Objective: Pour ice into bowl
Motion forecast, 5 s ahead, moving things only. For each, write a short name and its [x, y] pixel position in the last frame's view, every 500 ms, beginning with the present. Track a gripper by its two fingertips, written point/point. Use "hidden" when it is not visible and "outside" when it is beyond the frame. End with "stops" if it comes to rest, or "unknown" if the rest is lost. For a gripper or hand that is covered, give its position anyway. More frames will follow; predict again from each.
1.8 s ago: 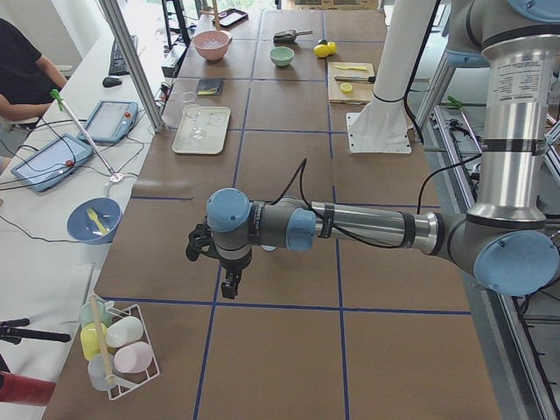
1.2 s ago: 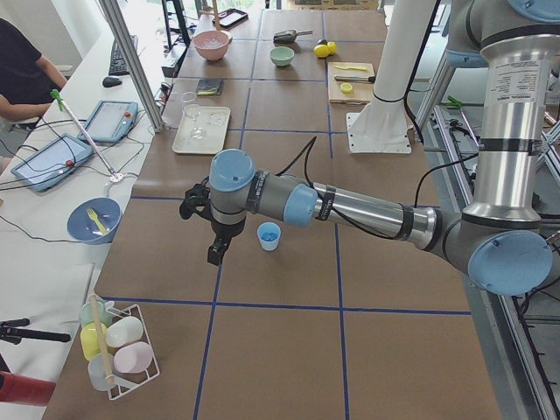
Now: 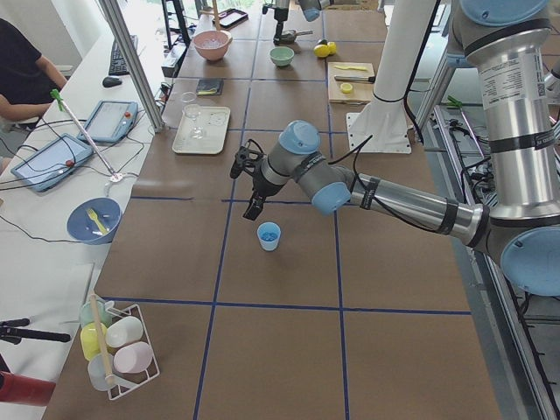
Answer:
green bowl: [282, 56] [282, 56] [282, 57] [277, 58] [267, 59] [266, 68] [265, 78] [265, 87] [268, 91] [270, 94] [270, 96]
robot's left gripper: [246, 217]/[255, 193] [251, 212]/[258, 189] [251, 211]/[258, 188] [256, 214]/[263, 191] [270, 217]/[275, 193] [279, 227]/[282, 204] [287, 240]/[288, 218] [284, 248]/[285, 226] [276, 246]/[276, 225] [272, 248]/[272, 227] [267, 249]/[267, 229]
robot's right gripper: [278, 47]/[280, 42] [282, 54]/[284, 48] [283, 55]/[284, 54] [283, 55]/[283, 55] [272, 58]/[272, 58] [268, 66]/[268, 65] [269, 77]/[269, 77] [272, 85]/[272, 85] [275, 90]/[275, 90] stops

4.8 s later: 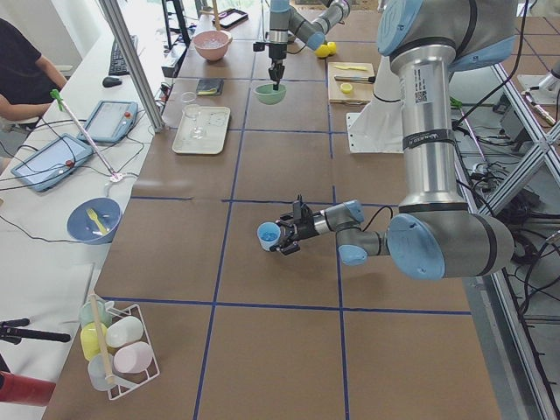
light blue cup: [269, 236] [261, 227] [253, 217] [243, 199] [243, 186] [247, 177] [254, 168] [267, 155] [266, 147] stops
green bowl: [270, 94] [272, 100] [274, 106] [276, 133] [275, 145] [275, 149] stops
clear ice cubes: [269, 234] [261, 225] [253, 215] [243, 196] hidden hidden hidden hidden hidden hidden hidden
robot's left gripper: [269, 249]/[269, 228] [264, 249]/[263, 229] [250, 232]/[250, 216] [235, 207]/[239, 193] [235, 191]/[240, 179] [235, 186]/[241, 177] [247, 170]/[252, 163] [260, 157]/[263, 155] [259, 143]/[262, 151] [260, 136]/[263, 149] [261, 134]/[263, 149]
robot's right gripper: [276, 92]/[276, 91] [278, 93]/[278, 93] [280, 100]/[280, 99] [281, 128]/[281, 128] [280, 141]/[280, 141] [276, 136]/[280, 132] [275, 110]/[282, 103] [272, 98]/[279, 92] stops

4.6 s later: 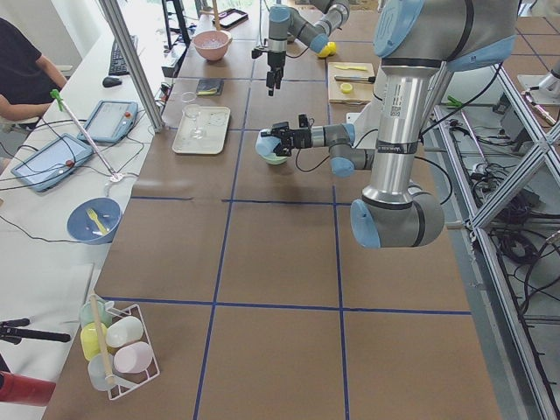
light blue cup: [267, 145] [267, 144] [268, 143] [268, 143] [268, 137] [269, 131] [262, 135] [254, 144] [245, 163] [239, 177] [242, 183]
robot's left gripper: [260, 136]/[263, 149] [261, 134]/[263, 149] [261, 135]/[263, 150] [261, 133]/[263, 149] [262, 129]/[263, 145] [262, 121]/[265, 136] [258, 122]/[265, 136] [244, 137]/[254, 148] [232, 165]/[246, 169] [228, 178]/[241, 176] [231, 185]/[240, 178]
robot's right gripper: [271, 97]/[278, 91] [271, 97]/[278, 91] [272, 97]/[278, 91] [272, 97]/[278, 91] [272, 97]/[278, 91] [272, 97]/[278, 90] [273, 97]/[279, 91] [278, 104]/[284, 98] [282, 113]/[288, 106] [283, 125]/[288, 118] [276, 136]/[282, 128]

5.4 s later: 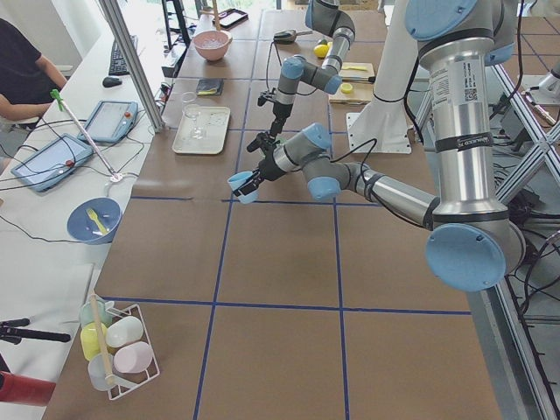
light blue cup: [243, 187] [247, 196] [252, 205] [257, 215] [262, 224] [264, 230] [267, 237] [268, 238] stops
green bowl: [275, 151] [272, 147] [268, 143] [267, 125] [267, 102] [269, 91] [270, 80] [272, 77] [275, 75] [277, 72] [279, 66]
clear ice cubes: hidden hidden [266, 144] [266, 128] [267, 105] [269, 94] [270, 83] [272, 80] [275, 77] [277, 74] [279, 69]
robot's left gripper: [235, 194]/[243, 185] [236, 210]/[243, 199] [240, 216]/[247, 203] [255, 224]/[258, 211] [256, 236]/[258, 221] [260, 247]/[261, 232] [262, 247]/[263, 232] [263, 245]/[265, 223] [263, 236]/[267, 215] [255, 219]/[262, 200] [237, 209]/[248, 193]
robot's right gripper: [272, 143]/[279, 134] [273, 147]/[276, 142] [274, 143]/[275, 143] [271, 122]/[271, 121] [271, 93]/[271, 93] [272, 79]/[272, 78] [274, 76]/[274, 75] [273, 75]/[274, 74] [274, 74]/[275, 73] [280, 67]/[280, 67] [285, 61]/[285, 60]

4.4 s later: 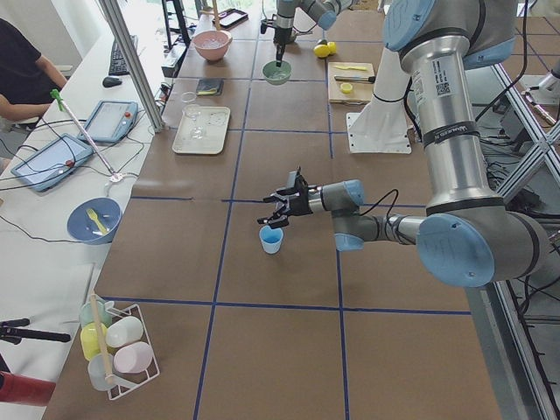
green bowl: [277, 73] [279, 67] [282, 61] [283, 56] stops
clear ice cubes: [277, 75] [279, 70] [282, 64] [283, 59] stops
robot's left gripper: [258, 222]/[263, 202] [239, 210]/[250, 194] [227, 210]/[242, 197] [218, 212]/[236, 200] [213, 220]/[232, 209] [184, 234]/[207, 223] [188, 262]/[209, 242] [216, 292]/[231, 264] [233, 304]/[244, 274] stops
robot's right gripper: [279, 68]/[279, 68] [285, 62]/[285, 62] [285, 54]/[285, 54] [284, 53]/[284, 52] [281, 46]/[281, 40] [281, 29]/[279, 20] [283, 10]/[281, 3] [285, 7]/[283, 1] stops

